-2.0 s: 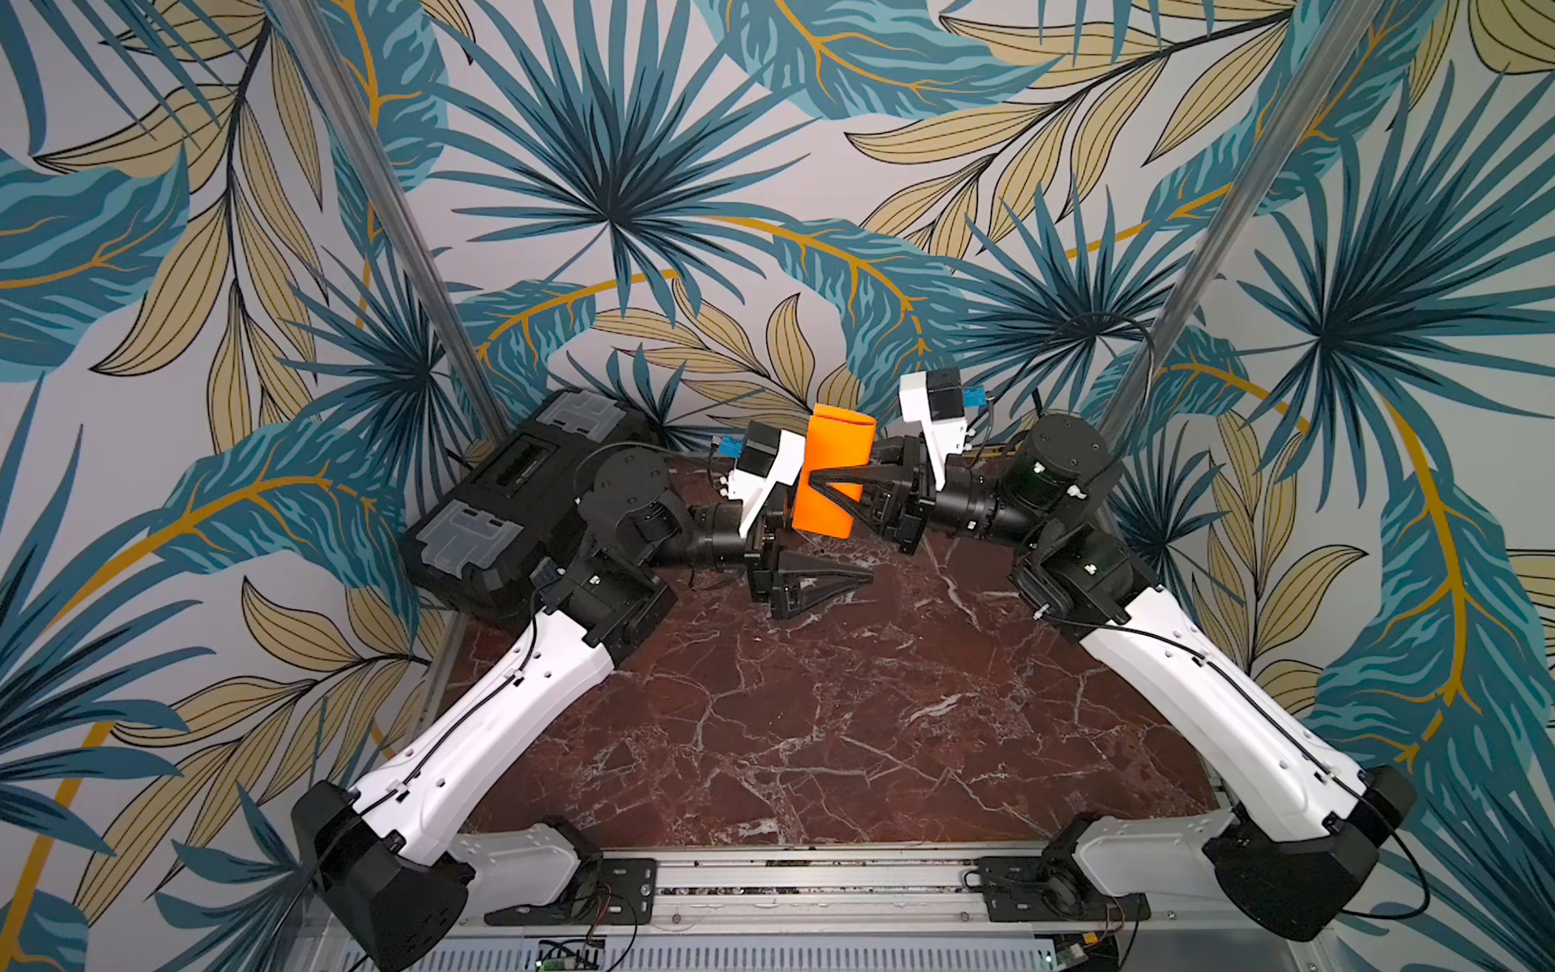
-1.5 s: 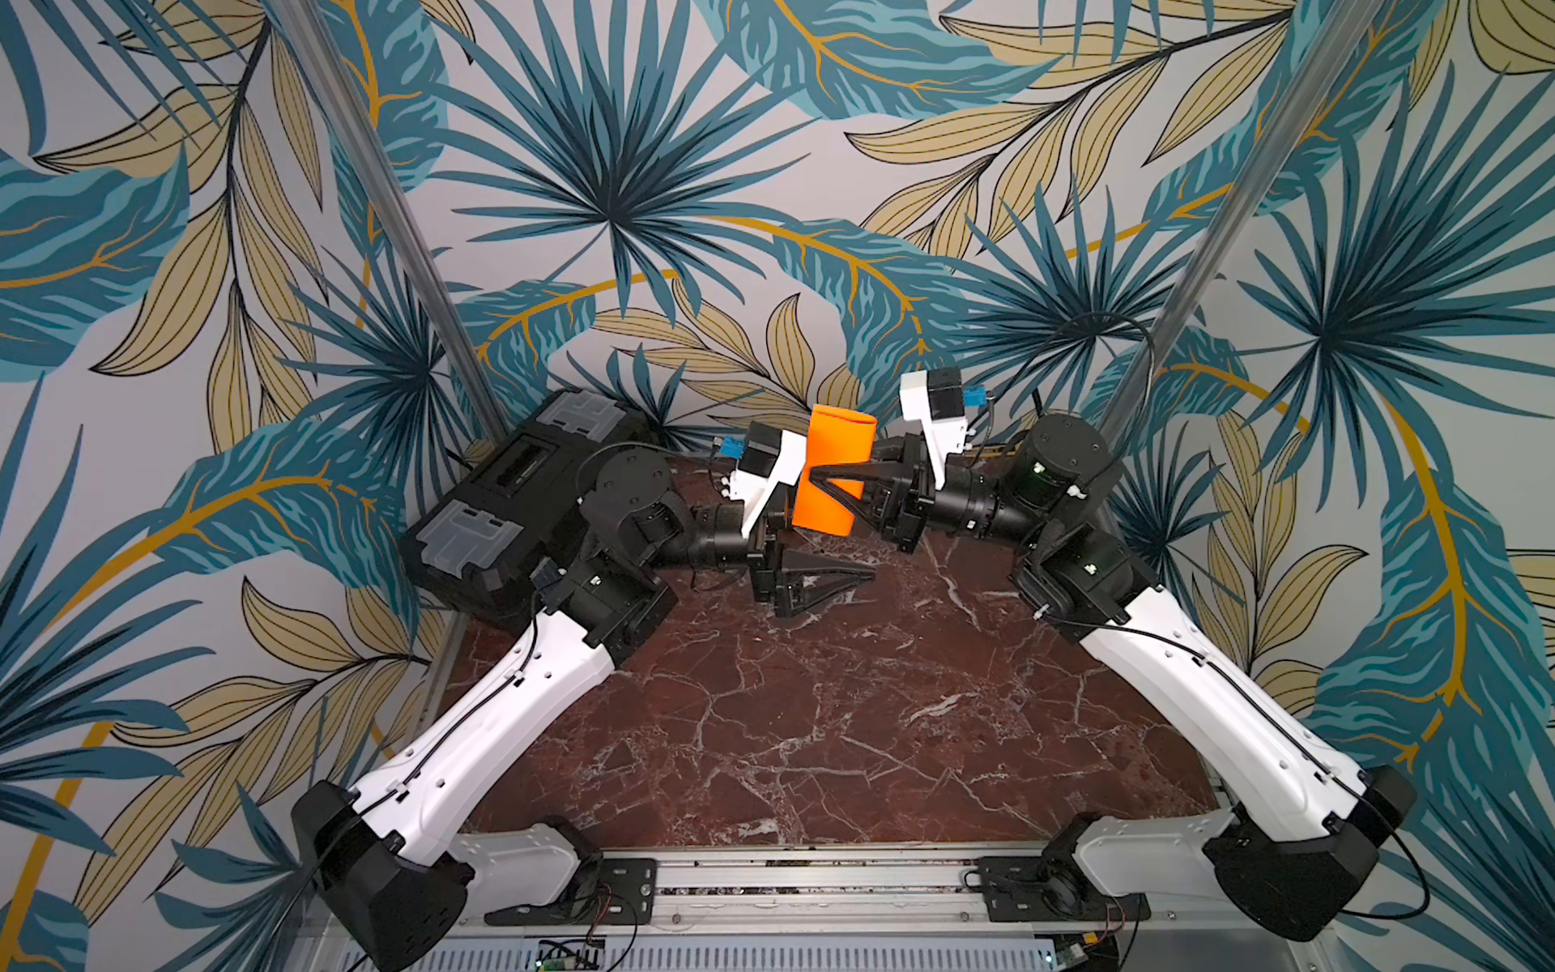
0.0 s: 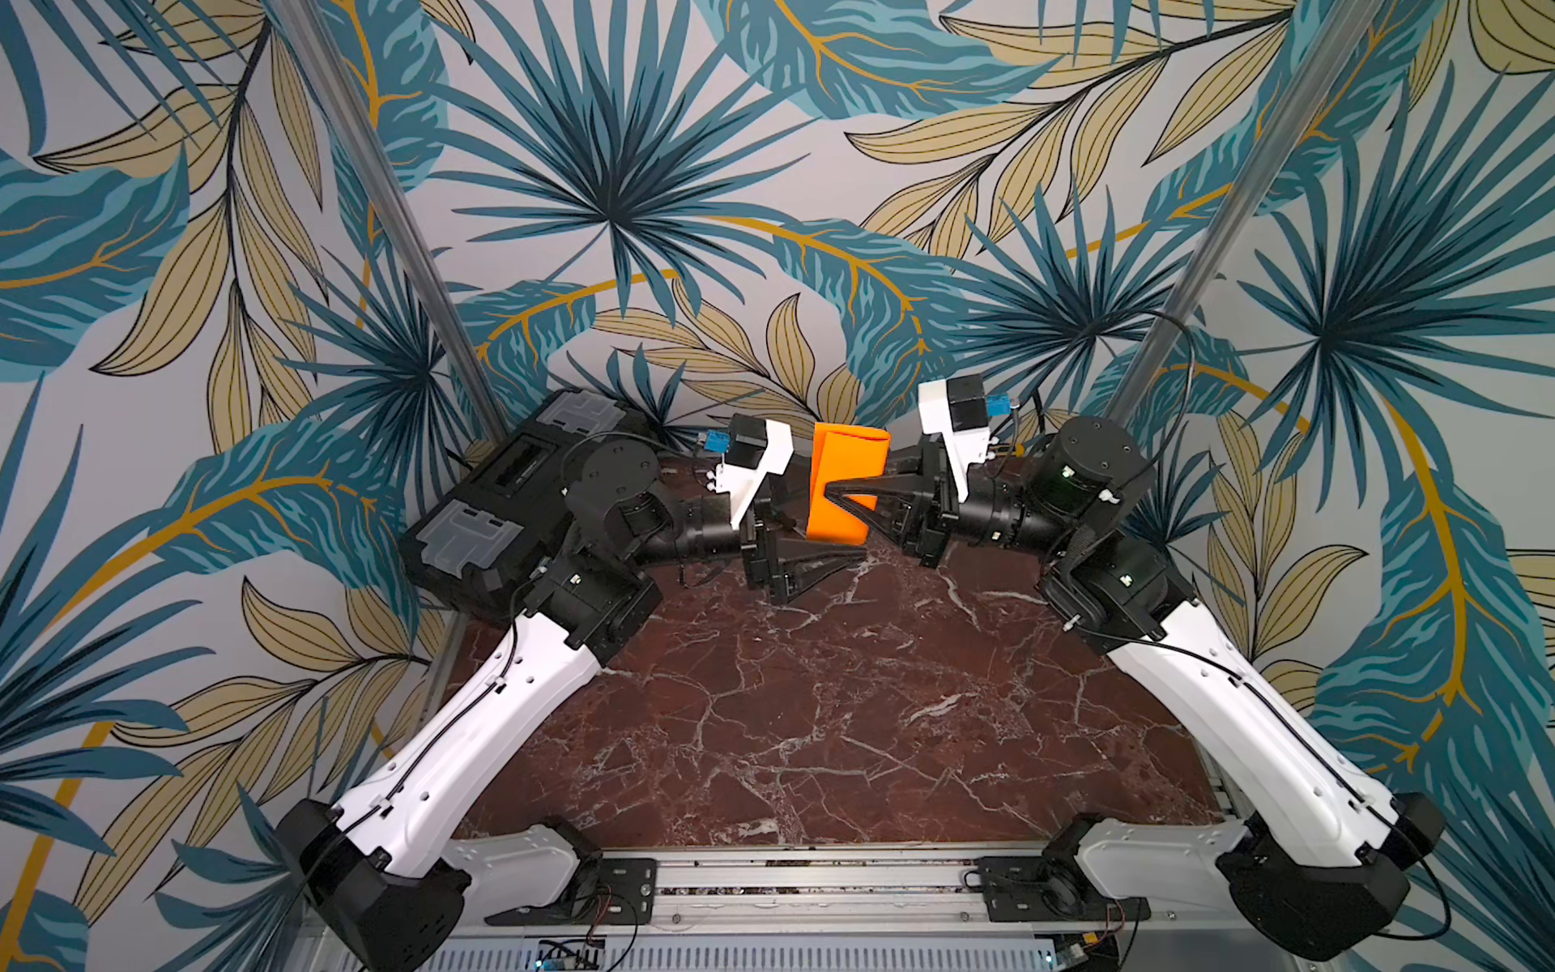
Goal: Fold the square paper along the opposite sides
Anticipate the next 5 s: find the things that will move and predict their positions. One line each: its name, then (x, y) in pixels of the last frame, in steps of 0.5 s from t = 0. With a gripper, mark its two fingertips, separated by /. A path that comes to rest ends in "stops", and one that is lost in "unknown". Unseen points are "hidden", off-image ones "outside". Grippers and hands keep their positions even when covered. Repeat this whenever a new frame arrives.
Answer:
robot's left gripper: (847, 480)/(862, 551) (850, 503)/(855, 538) (846, 506)/(851, 541) (847, 505)/(851, 540) (849, 507)/(854, 537) (849, 506)/(853, 532) (850, 518)/(851, 529) stops

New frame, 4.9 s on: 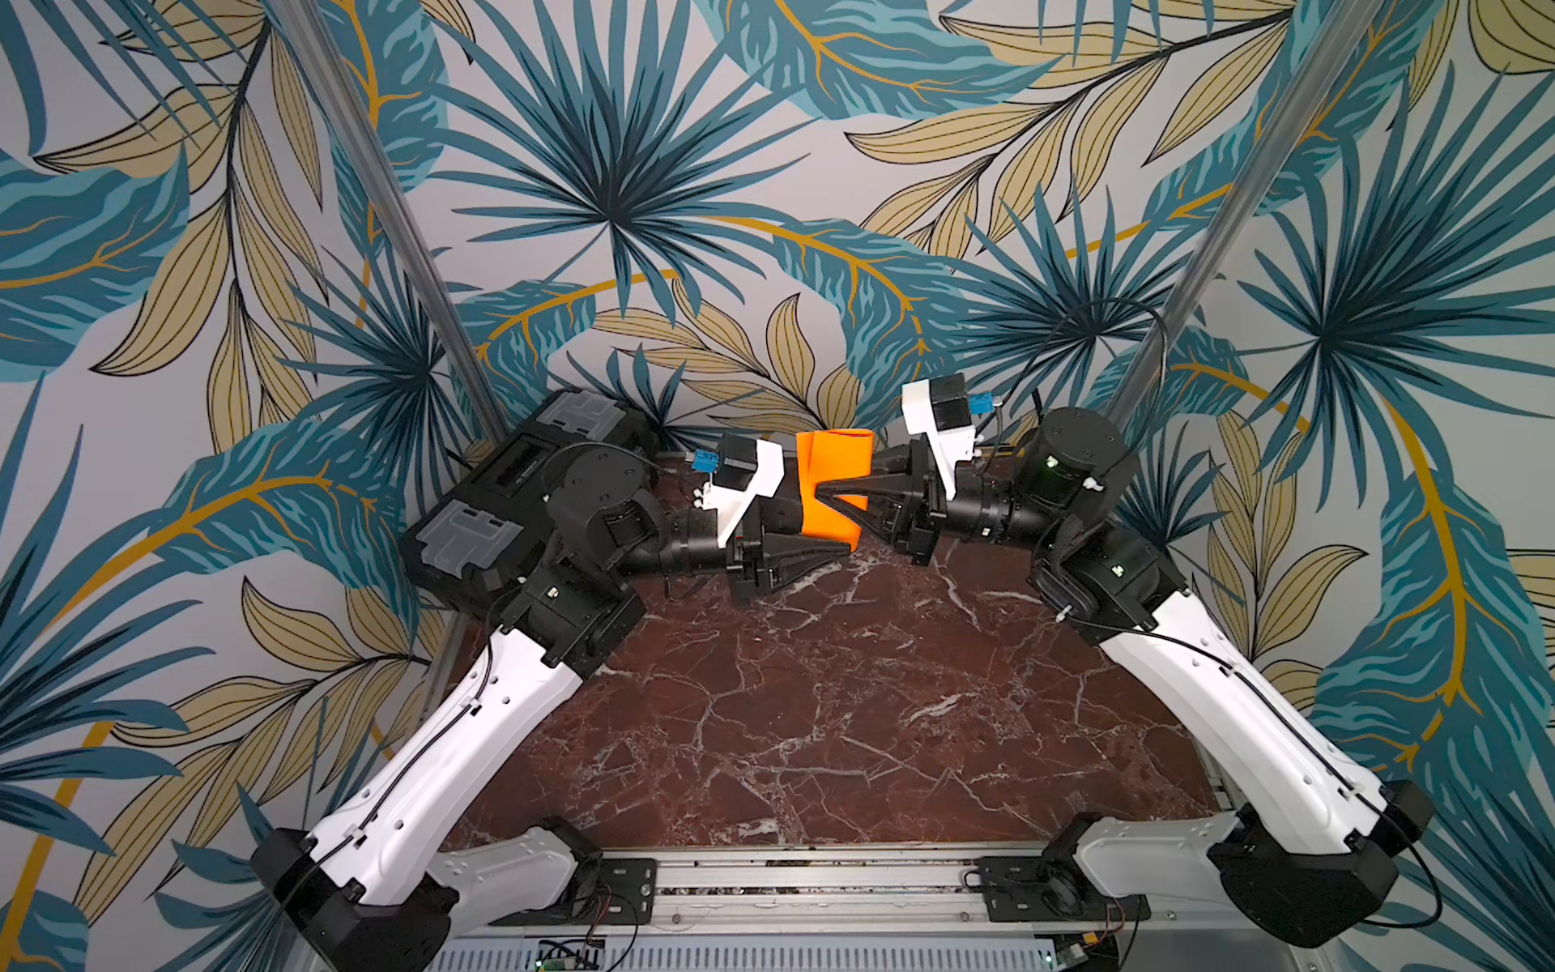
robot's left gripper: (844, 518)/(848, 550) (841, 514)/(846, 545) (826, 485)/(842, 540) (823, 481)/(840, 529) (829, 495)/(838, 530) (832, 504)/(836, 525) stops

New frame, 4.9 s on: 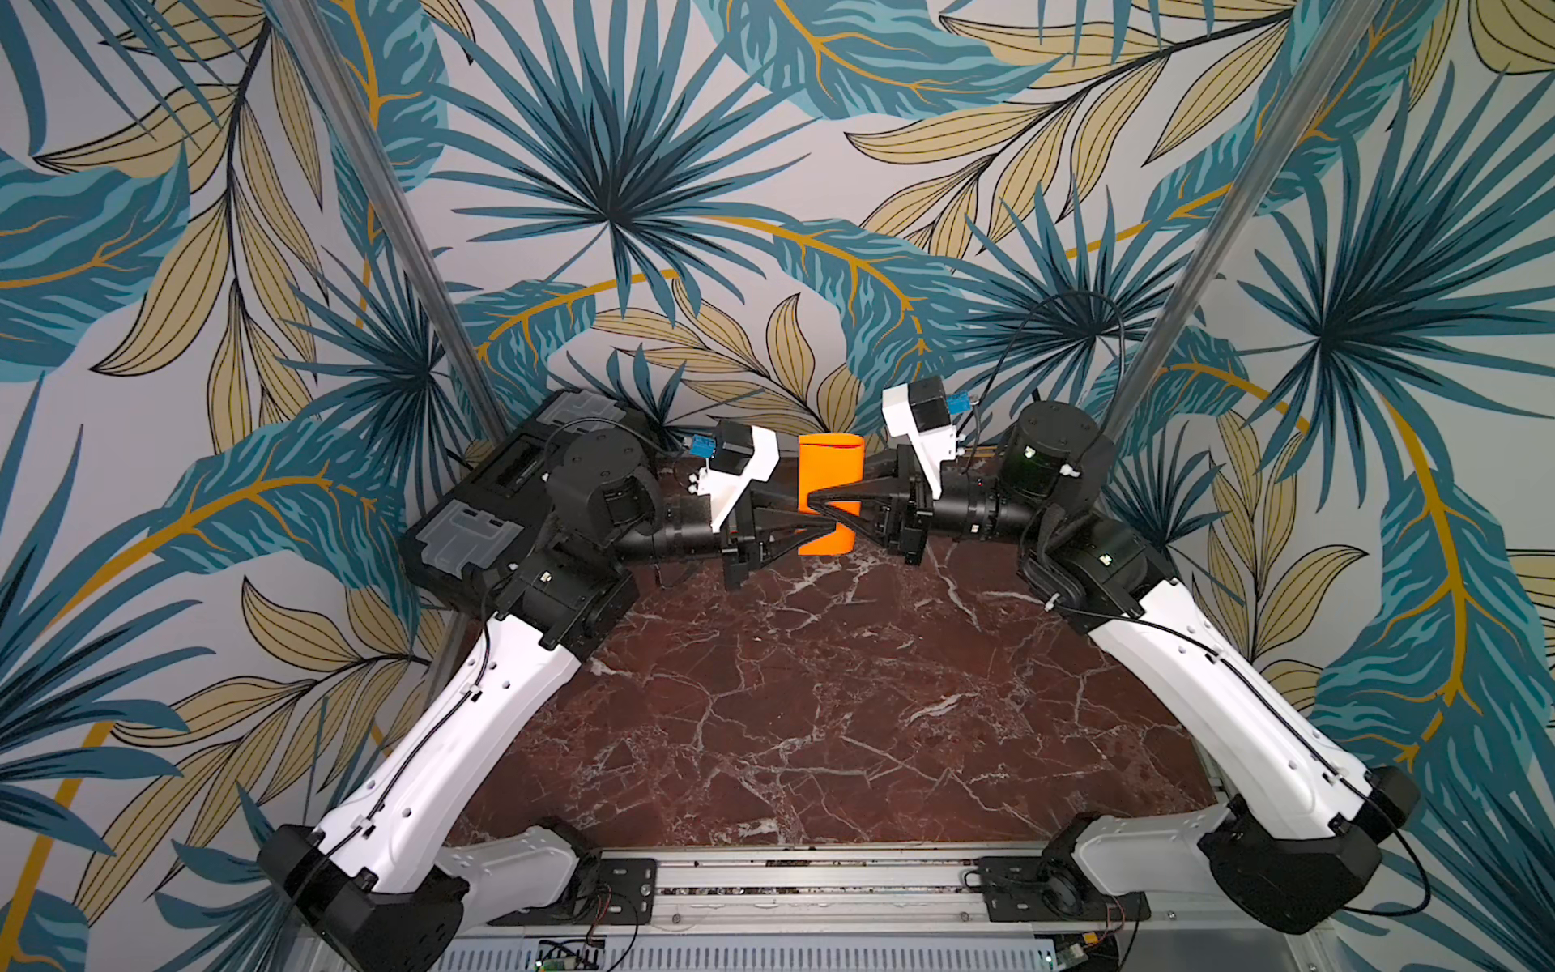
robot's right gripper: (810, 497)/(812, 485) (811, 496)/(813, 484) (814, 505)/(822, 470) (874, 541)/(873, 484) (844, 531)/(843, 503) (846, 523)/(846, 505) stops

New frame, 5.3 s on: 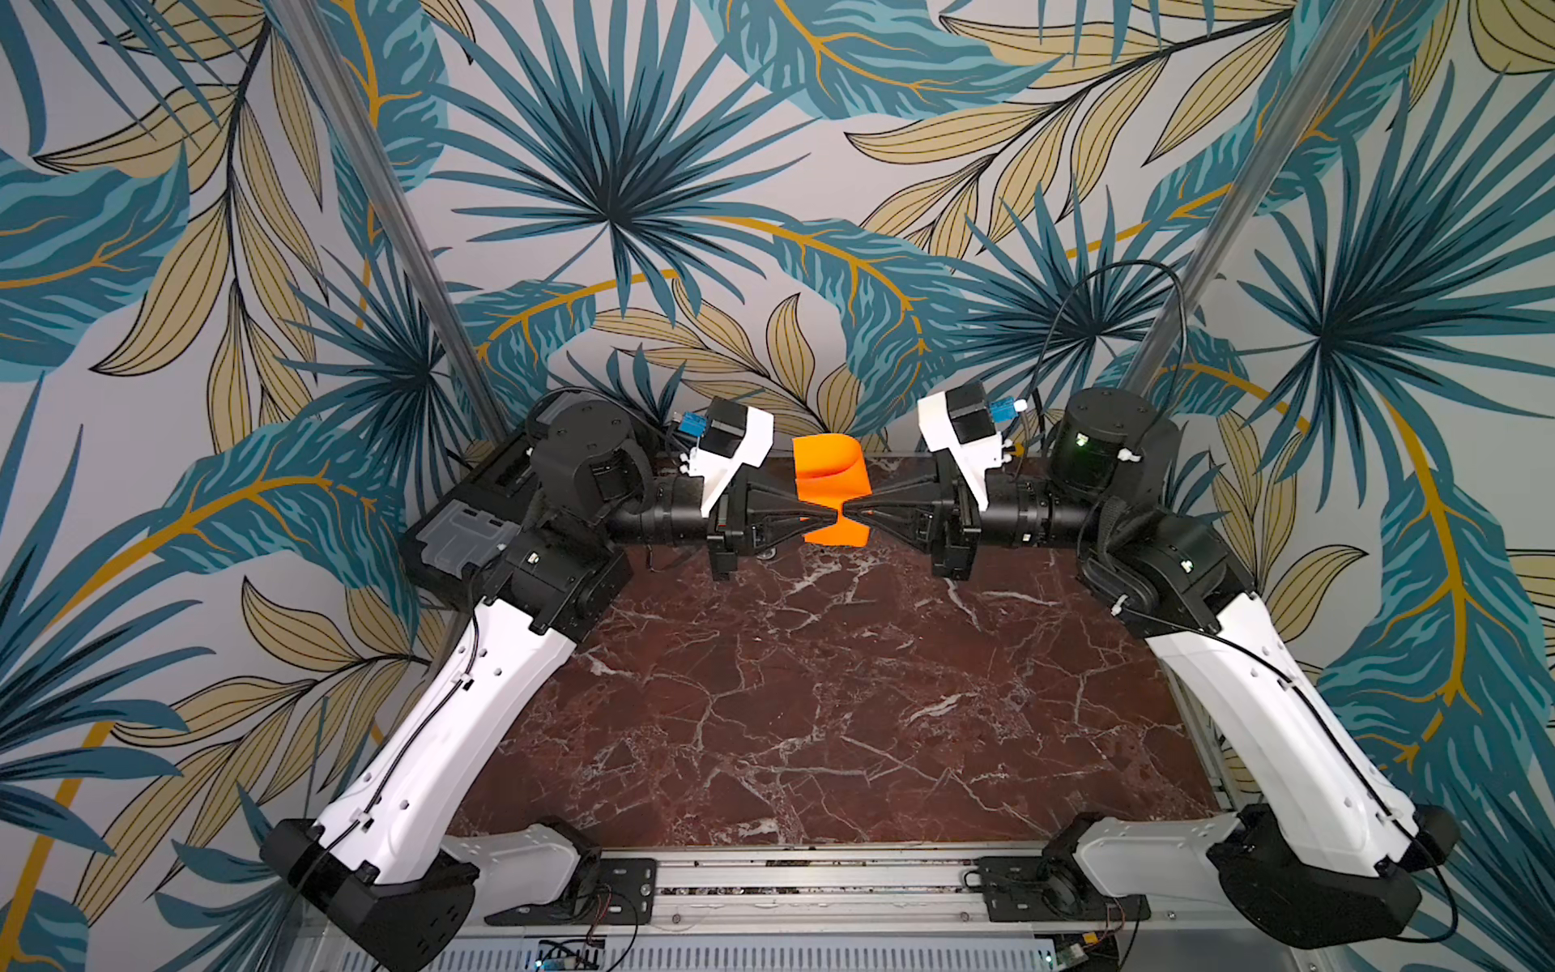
orange folded paper: (833, 491) (833, 490) (833, 488) (835, 488) (838, 491) (835, 488) (818, 475) (821, 477) (823, 480) (822, 479) (829, 549)
robot's right gripper: (845, 508)/(845, 505) (848, 504)/(848, 489) (845, 477)/(845, 476) (844, 464)/(844, 464) (850, 462)/(851, 449) (848, 480)/(852, 445) (845, 509)/(846, 496) (847, 509)/(847, 509) (845, 514)/(845, 513) (847, 525)/(849, 512) (867, 572)/(899, 505)

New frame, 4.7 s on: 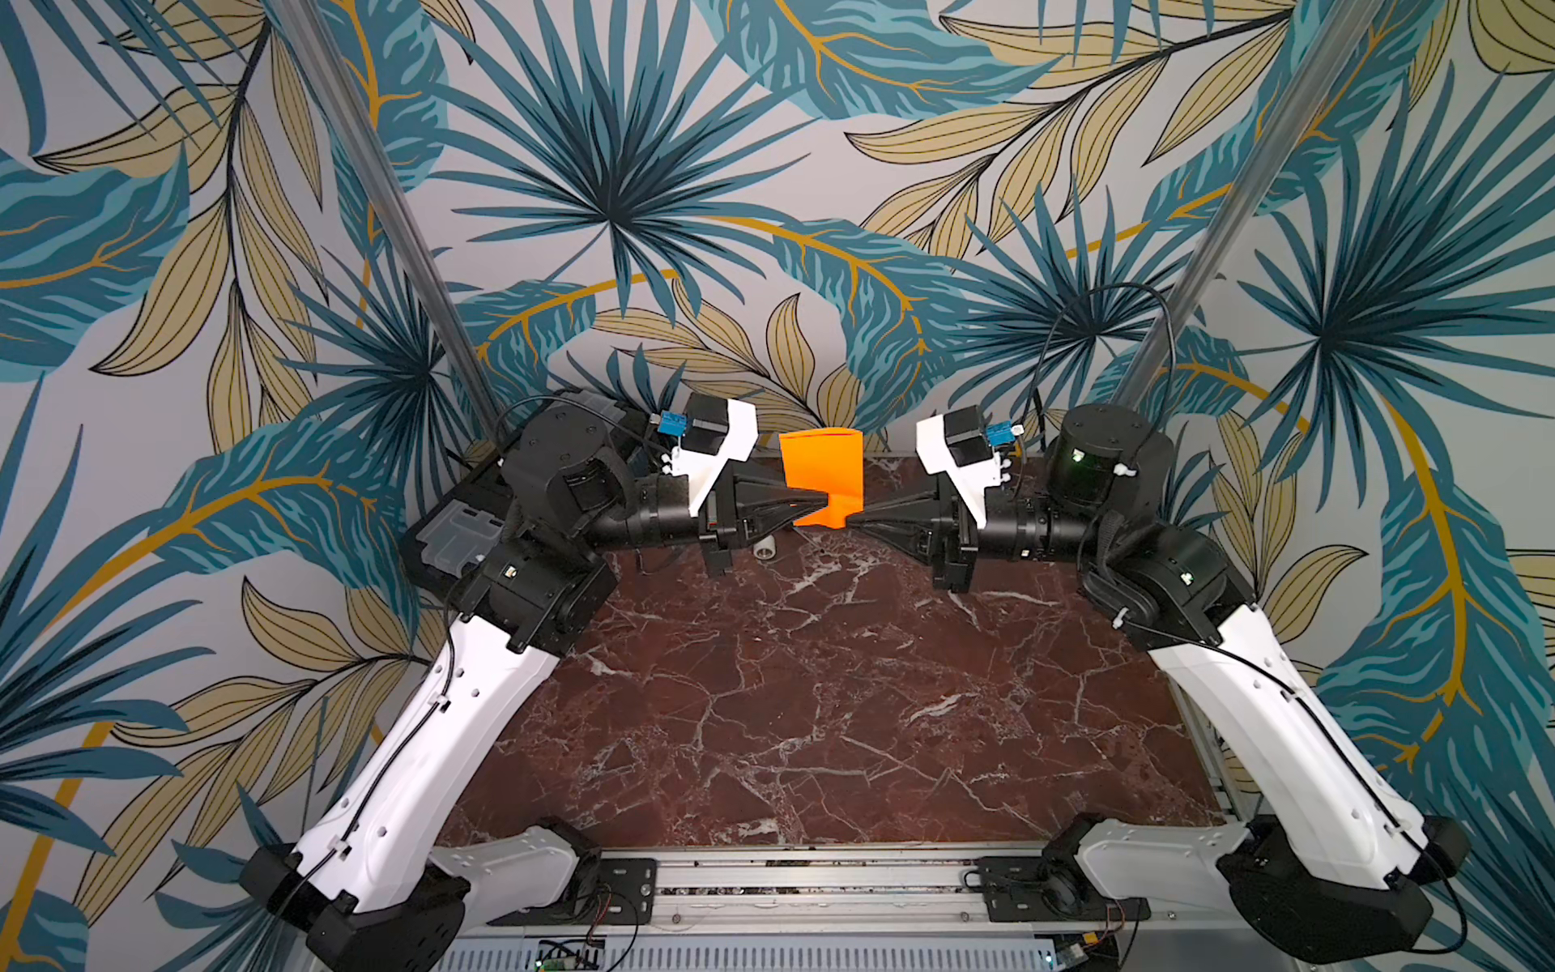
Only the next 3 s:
orange folded paper: (824, 479) (832, 596) (822, 675) (805, 698) stops
robot's left gripper: (823, 496)/(823, 497) (819, 571)/(819, 571) (826, 695)/(826, 695) (796, 709)/(826, 706) (702, 703)/(763, 709) (585, 546)/(656, 540) (577, 602)/(638, 601)
robot's right gripper: (849, 521)/(849, 517) (909, 597)/(962, 552) (925, 633)/(984, 607) (924, 634)/(983, 607) (925, 631)/(986, 605) (980, 556)/(1049, 558) (984, 588)/(1044, 593)

